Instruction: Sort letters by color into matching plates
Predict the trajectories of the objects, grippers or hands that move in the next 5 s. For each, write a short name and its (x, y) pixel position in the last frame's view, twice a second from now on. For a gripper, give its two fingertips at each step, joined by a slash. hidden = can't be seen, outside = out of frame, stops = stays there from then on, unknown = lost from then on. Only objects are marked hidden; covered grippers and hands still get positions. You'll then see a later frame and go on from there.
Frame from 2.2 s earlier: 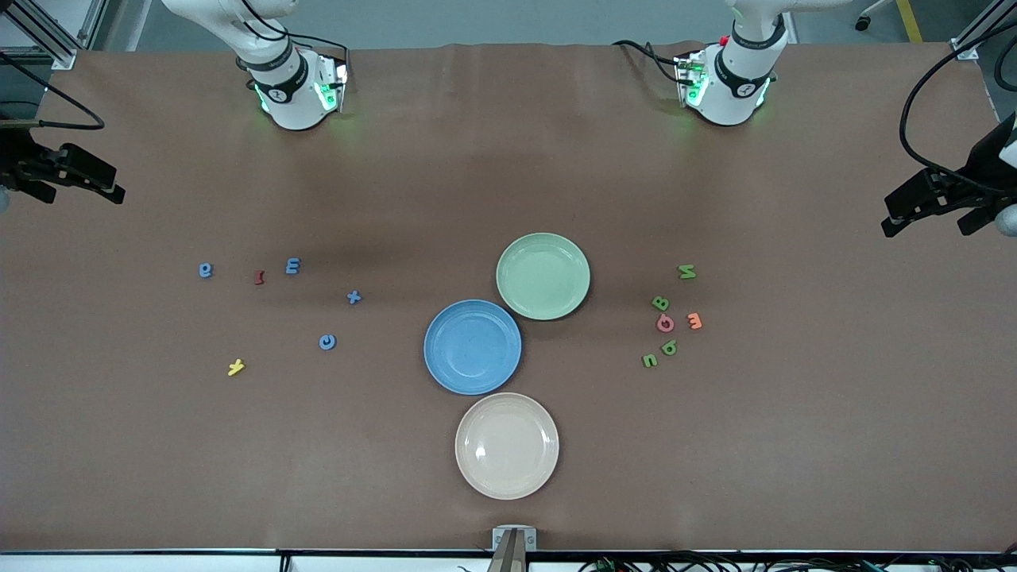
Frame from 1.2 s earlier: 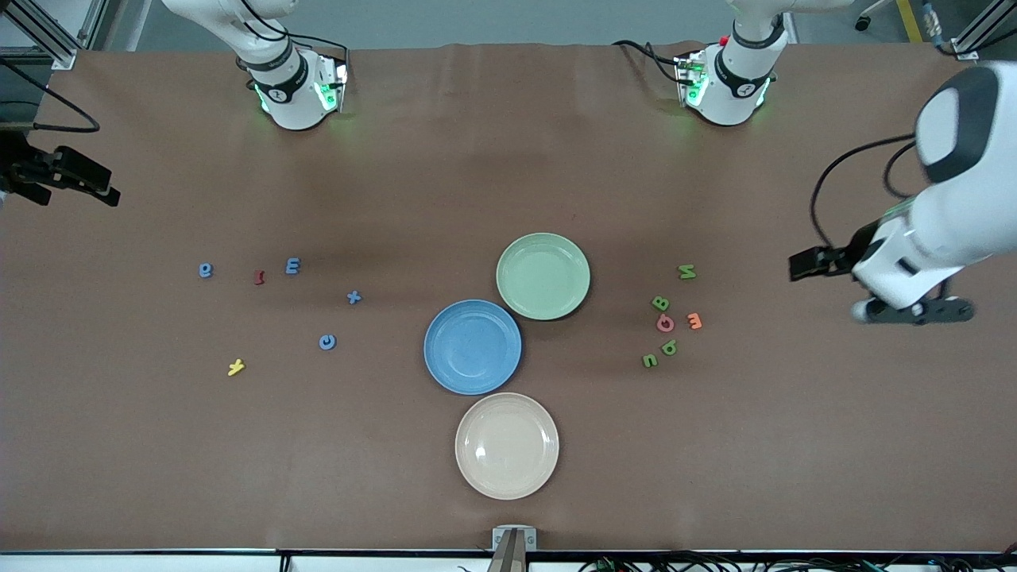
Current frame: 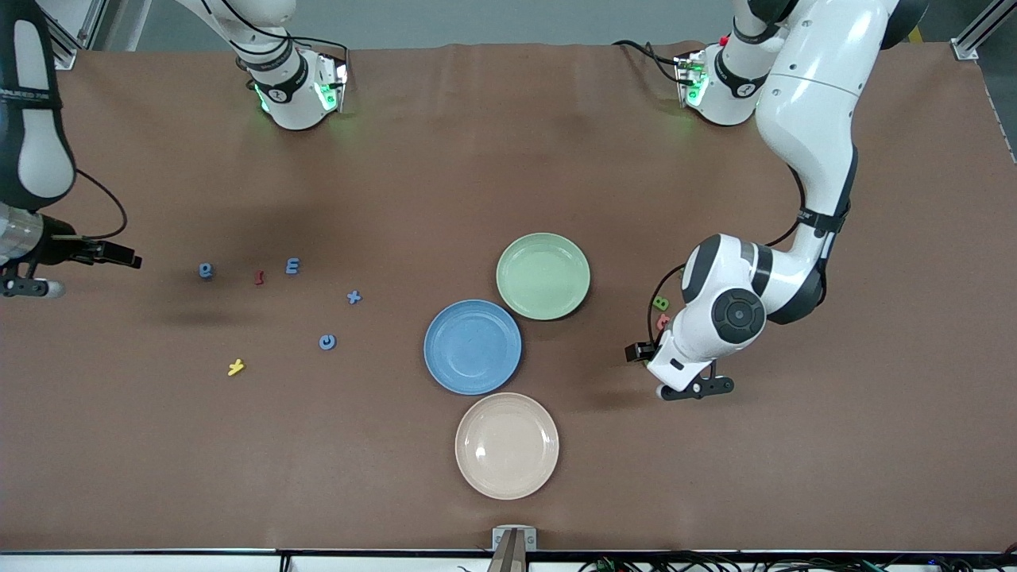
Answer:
robot's left gripper: (637, 357)/(679, 351) (634, 362)/(670, 357) (635, 360)/(661, 357) (636, 360)/(662, 357) (636, 361)/(662, 357) (642, 362)/(655, 360) (639, 363)/(651, 361) (596, 325)/(608, 322) (540, 281)/(552, 278) (534, 276)/(547, 273) (531, 289)/(569, 281)
robot's right gripper: (95, 261)/(138, 264) (140, 269)/(182, 267) (169, 275)/(208, 273) (184, 271)/(219, 269) (189, 272)/(217, 270) (192, 271)/(218, 269) (194, 271)/(216, 270) (199, 271)/(210, 270) (197, 291)/(209, 291) (358, 318)/(369, 321) (444, 330)/(454, 335)

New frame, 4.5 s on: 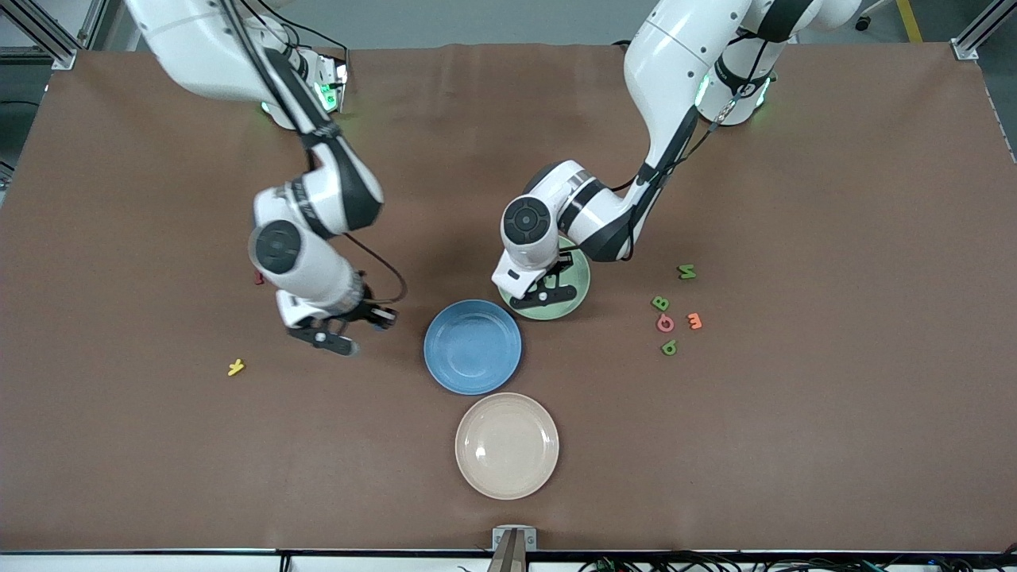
robot's left gripper: (533, 276)/(548, 273) (534, 291)/(573, 284) (601, 324)/(641, 318) (635, 343)/(675, 337) (650, 345)/(689, 341) (654, 345)/(683, 342) (657, 347)/(682, 344) (660, 347)/(674, 346) (661, 350)/(674, 348) (630, 343)/(644, 342) (564, 302)/(578, 300)
robot's right gripper: (368, 319)/(379, 323) (446, 330)/(456, 335) (429, 331)/(458, 348) (337, 350)/(376, 366) (291, 342)/(330, 350) (306, 333)/(344, 340) (321, 332)/(354, 337) (320, 335)/(350, 340) (324, 341)/(341, 344) stops

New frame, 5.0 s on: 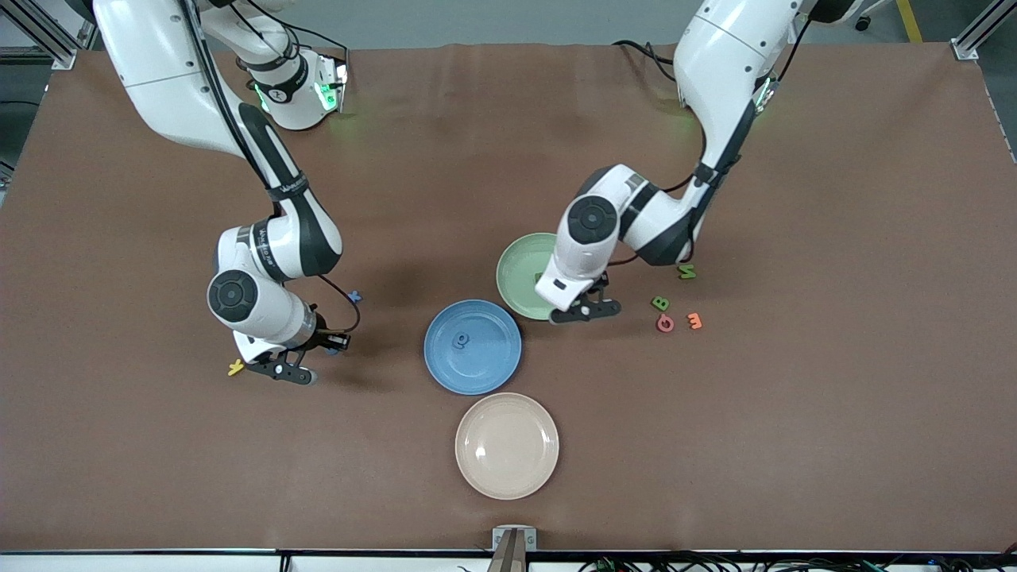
blue round letter G: (332, 348) (409, 346) (452, 346) (460, 353) (454, 365) stops
robot's left gripper: (562, 299)/(575, 297) (543, 270)/(556, 268) (535, 267)/(560, 264) (544, 280)/(583, 275) (602, 288)/(642, 284) (626, 292)/(664, 289) (632, 292)/(669, 289) (645, 298)/(682, 296) (641, 303)/(674, 301) (645, 305)/(669, 304) (649, 306)/(665, 305)
robot's right gripper: (326, 343)/(341, 346) (404, 336)/(418, 342) (451, 332)/(465, 340) (449, 333)/(467, 343) (439, 326)/(475, 347) (401, 328)/(439, 343) (348, 311)/(387, 318) (339, 291)/(376, 296) (338, 287)/(374, 291) (335, 294)/(369, 297) (338, 295)/(368, 297)

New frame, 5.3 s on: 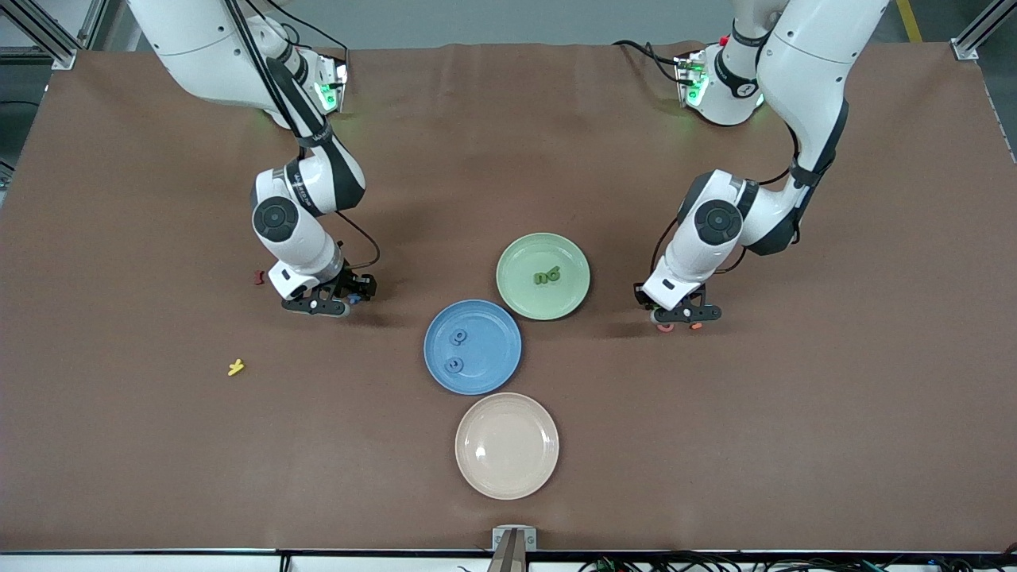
blue letter x: (354, 297) (354, 297) (354, 302) (409, 319) (438, 327) (460, 335) stops
robot's left gripper: (649, 306)/(665, 305) (621, 297)/(638, 296) (564, 278)/(581, 275) (524, 274)/(540, 269) (514, 272)/(533, 267) (513, 284)/(550, 272) (574, 289)/(614, 279) (640, 288)/(678, 279) (665, 285)/(703, 277) (668, 276)/(705, 271) (669, 274)/(704, 270)
robot's right gripper: (339, 294)/(368, 296) (342, 294)/(365, 296) (349, 299)/(363, 300) (398, 314)/(412, 318) (442, 323)/(455, 329) (448, 325)/(461, 331) (441, 317)/(476, 333) (381, 317)/(420, 331) (317, 285)/(359, 293) (288, 272)/(328, 277) (263, 273)/(302, 275)

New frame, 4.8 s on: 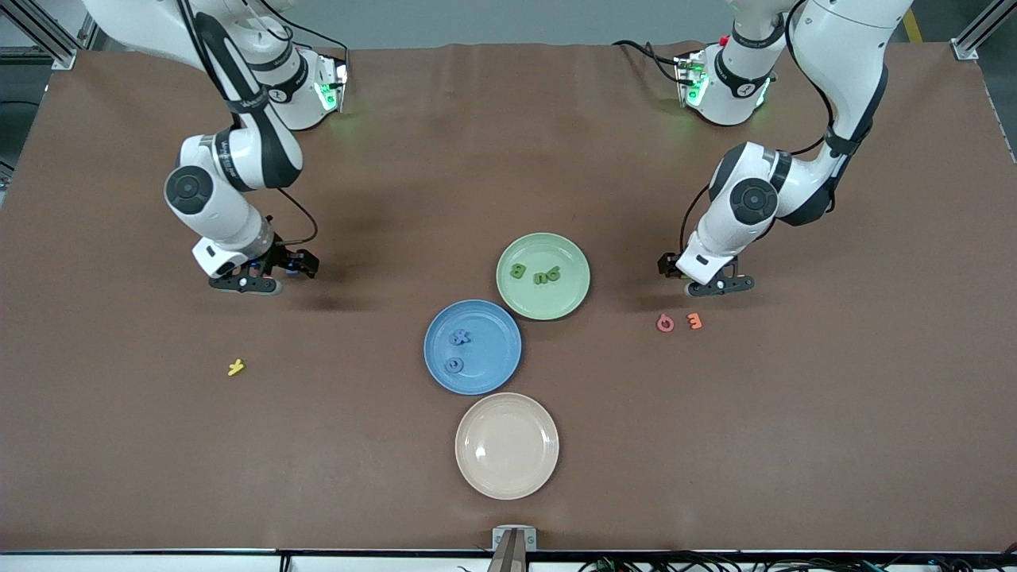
green zigzag letter N: hidden hidden hidden hidden hidden (648, 283) (604, 281) hidden hidden hidden hidden
robot's left gripper: (669, 274)/(705, 269) (672, 275)/(703, 271) (675, 274)/(699, 271) (679, 275)/(693, 273) (676, 278)/(690, 276) (643, 280)/(658, 278) (602, 277)/(617, 274) (570, 282)/(585, 278) (564, 287)/(578, 283) (554, 287)/(583, 281) (567, 299)/(607, 289)
robot's right gripper: (272, 272)/(312, 274) (269, 268)/(308, 269) (276, 267)/(312, 268) (282, 268)/(301, 269) (284, 269)/(298, 269) (303, 283)/(314, 284) (360, 311)/(371, 314) (422, 338)/(433, 342) (448, 338)/(459, 343) (452, 335)/(462, 341) (456, 333)/(466, 338)

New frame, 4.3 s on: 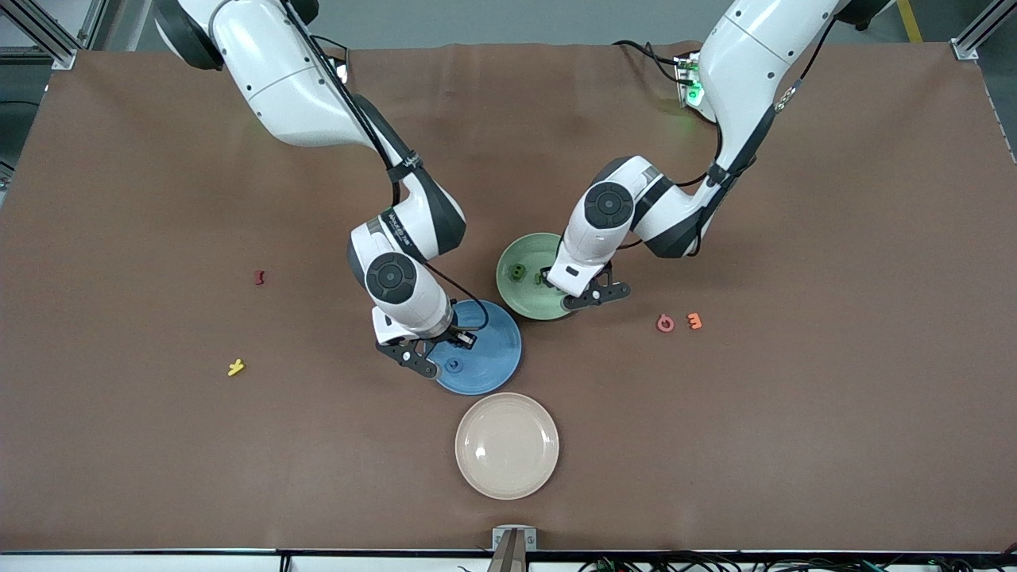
robot's left gripper: (558, 286)/(578, 281) (554, 296)/(593, 286) (607, 297)/(651, 289) (653, 276)/(703, 270) (745, 243)/(800, 240) (840, 234)/(901, 233) (893, 230)/(961, 229) (904, 241)/(974, 240) stops
robot's right gripper: (450, 337)/(461, 342) (455, 334)/(465, 339) (448, 329)/(473, 342) (440, 326)/(476, 345) (386, 344)/(426, 356) (259, 347)/(307, 352) (137, 315)/(193, 316) (98, 298)/(158, 301) (76, 303)/(137, 308) (104, 307)/(163, 309) (110, 284)/(168, 286)

